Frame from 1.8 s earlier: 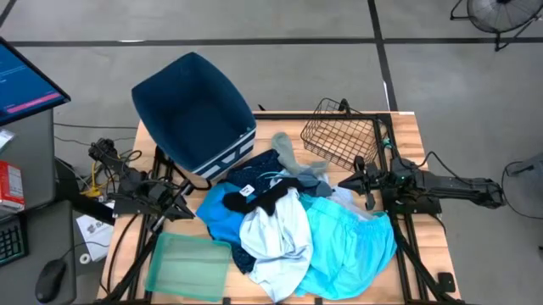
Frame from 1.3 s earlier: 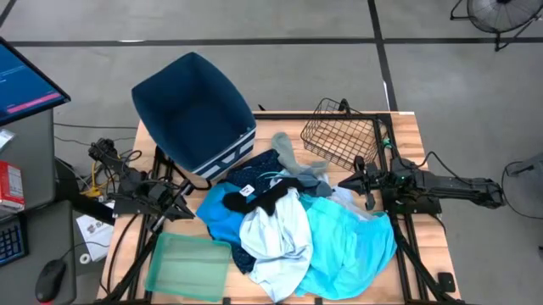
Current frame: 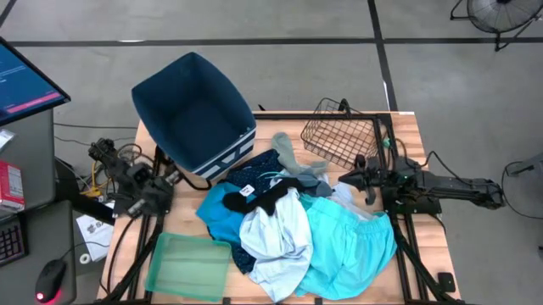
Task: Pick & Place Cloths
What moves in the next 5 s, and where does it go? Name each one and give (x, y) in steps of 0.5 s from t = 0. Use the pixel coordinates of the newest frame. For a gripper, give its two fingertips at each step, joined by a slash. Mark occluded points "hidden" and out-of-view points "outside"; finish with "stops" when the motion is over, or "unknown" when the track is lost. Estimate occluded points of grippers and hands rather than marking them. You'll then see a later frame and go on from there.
robot's left gripper: (168, 195)/(168, 195) (142, 161)/(142, 161) (201, 167)/(201, 172) (229, 129)/(239, 138) (247, 141)/(255, 151) (277, 190)/(280, 201) (287, 186)/(292, 195) (280, 171)/(286, 180) (282, 183)/(287, 194) (282, 180)/(287, 189) (285, 182)/(285, 182)
robot's right gripper: (338, 178)/(338, 178) (348, 163)/(348, 163) (370, 147)/(370, 147) (366, 145)/(364, 138) (367, 138)/(364, 124) (344, 147)/(345, 132) (348, 162)/(350, 149) (357, 163)/(358, 150) (356, 169)/(357, 156) stops

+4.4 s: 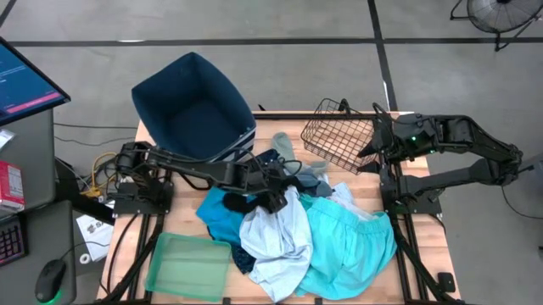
black socks: (260, 197) (260, 196) (270, 176) (244, 201) (218, 226) (198, 247) (193, 255) (191, 259) stops
robot's left gripper: (282, 178)/(287, 188) (285, 183)/(285, 183) (269, 170)/(269, 170) (237, 200)/(237, 200) (217, 245)/(217, 245) (198, 245)/(198, 245) (191, 260)/(191, 260) (184, 267)/(185, 272) (226, 239)/(229, 250) (262, 163)/(266, 179) (271, 161)/(277, 181)
robot's right gripper: (356, 169)/(357, 156) (354, 167)/(354, 155) (347, 168)/(346, 155) (337, 171)/(336, 158) (325, 177)/(325, 164) (324, 183)/(324, 171) (326, 189)/(325, 177) (322, 191)/(321, 179) (335, 197)/(336, 185) (345, 205)/(347, 192) (348, 203)/(349, 189)

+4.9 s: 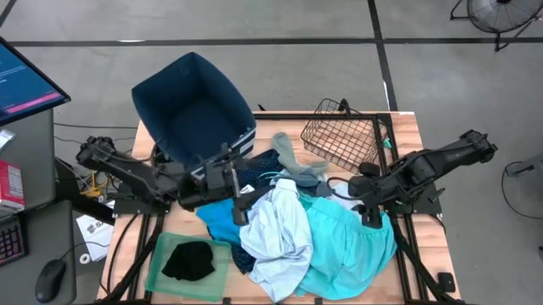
turquoise shorts: (344, 248) (344, 248) (344, 248) (344, 248) (344, 248) (344, 241) (343, 225) (342, 216) (341, 215) (337, 204) (318, 173)
robot's left gripper: (270, 160)/(275, 182) (273, 177)/(278, 194) (273, 176)/(278, 193) (274, 180)/(279, 197) (275, 182)/(280, 199) (275, 181)/(279, 198) (284, 174)/(290, 191) (321, 183)/(326, 206) (338, 182)/(338, 204) (338, 184)/(338, 184) (307, 127)/(307, 127)
robot's right gripper: (351, 208)/(351, 194) (345, 206)/(346, 190) (339, 216)/(339, 197) (338, 220)/(337, 201) (331, 218)/(331, 212) (334, 209)/(333, 208) (344, 165)/(344, 165) (341, 153)/(341, 153) (314, 157)/(314, 157) (309, 152)/(309, 152) (349, 161)/(349, 152)

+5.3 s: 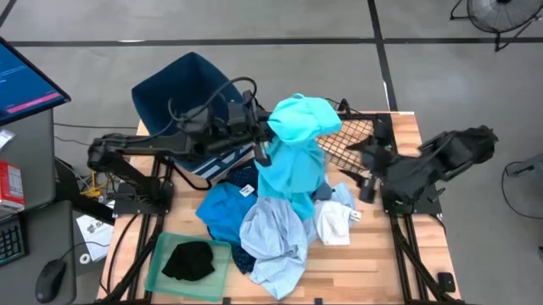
turquoise shorts: (296, 151) (292, 156) (273, 176) (296, 162) (336, 122) (361, 82) (367, 77) (362, 104) (350, 117) (332, 122) (342, 134)
robot's left gripper: (292, 115)/(292, 115) (285, 126)/(285, 126) (273, 132)/(273, 132) (282, 168)/(282, 168) (307, 133)/(307, 134) (302, 124)/(305, 131) (299, 127)/(301, 133) (299, 134)/(302, 141) (295, 136)/(297, 144) stops
robot's right gripper: (338, 166)/(345, 145) (296, 170)/(300, 141) (269, 192)/(265, 180) (310, 120)/(310, 119) (362, 49)/(362, 49) (384, 4)/(384, 4) (378, 17)/(378, 17) (367, 57)/(367, 57) (342, 78)/(342, 78) (317, 107)/(317, 107) (368, 102)/(368, 102)

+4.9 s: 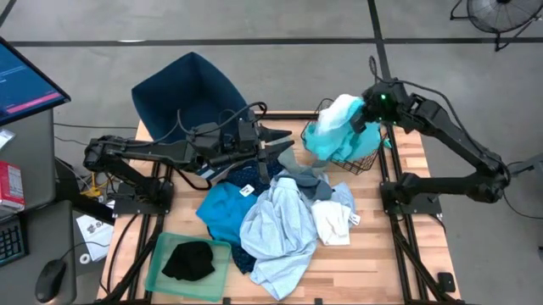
turquoise shorts: (341, 133) (344, 136) (337, 137) (342, 140) (345, 141) stops
robot's left gripper: (292, 134)/(294, 141) (293, 135)/(294, 142) (293, 134)/(295, 142) (295, 133)/(297, 140) (295, 130)/(298, 137) (296, 136)/(298, 144) (296, 140)/(298, 149) (296, 140)/(298, 148) (296, 139)/(298, 147) (295, 137)/(298, 145) (288, 180)/(289, 191)
robot's right gripper: (361, 105)/(361, 105) (353, 117)/(353, 117) (333, 114)/(333, 114) (347, 144)/(347, 144) (344, 127)/(349, 121) (322, 145)/(324, 128) (322, 133)/(322, 131) (353, 134)/(353, 133) (349, 148)/(349, 148) (349, 141)/(355, 134) (359, 118)/(370, 107)

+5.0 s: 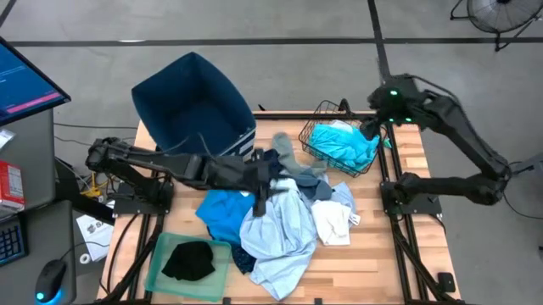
light blue shirt: (280, 238) (280, 238) (280, 237) (280, 226) (276, 201) (273, 189) (275, 178) (285, 160) (308, 144) (315, 135) (310, 139)
white socks: (333, 222) (333, 222) (333, 222) (331, 221) (330, 221) (330, 221) (324, 218) (314, 217) (307, 225) stops
robot's left gripper: (288, 180)/(289, 191) (294, 208)/(294, 226) (293, 208)/(293, 225) (290, 198)/(290, 198) (274, 132)/(274, 132) (264, 123)/(264, 123) (267, 148)/(267, 148) (267, 170)/(267, 170) (300, 146)/(304, 154) (302, 132)/(315, 151) (327, 143)/(328, 163)
robot's right gripper: (359, 118)/(370, 107) (360, 134)/(369, 123) (358, 139)/(366, 128) (359, 142)/(366, 130) (339, 157)/(340, 143) (272, 176)/(273, 154) (244, 183)/(244, 174) (281, 104)/(281, 104) (320, 77)/(320, 77) (316, 89)/(316, 89) (301, 95)/(301, 95)

